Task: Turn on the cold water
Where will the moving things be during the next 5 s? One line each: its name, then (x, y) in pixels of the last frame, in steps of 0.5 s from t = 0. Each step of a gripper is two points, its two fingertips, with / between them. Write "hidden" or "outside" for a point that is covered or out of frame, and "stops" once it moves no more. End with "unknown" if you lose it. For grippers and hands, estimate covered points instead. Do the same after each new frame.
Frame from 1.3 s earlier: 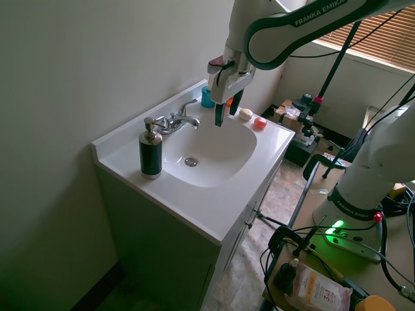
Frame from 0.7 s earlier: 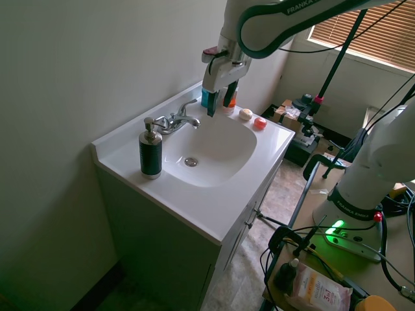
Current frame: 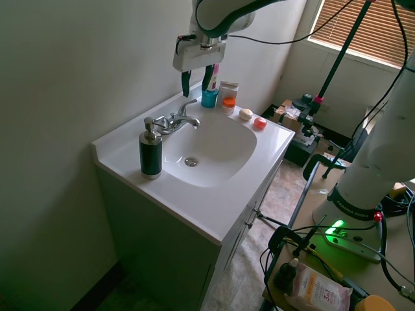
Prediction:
robot gripper: (186, 97)/(204, 91) (184, 97)/(202, 91) (182, 94)/(201, 88) (183, 93)/(201, 87) (184, 92)/(202, 86) (188, 95)/(206, 89) (196, 100)/(214, 94) (197, 103)/(216, 97) (190, 99)/(208, 93) (185, 99)/(203, 93) (186, 104)/(205, 98)

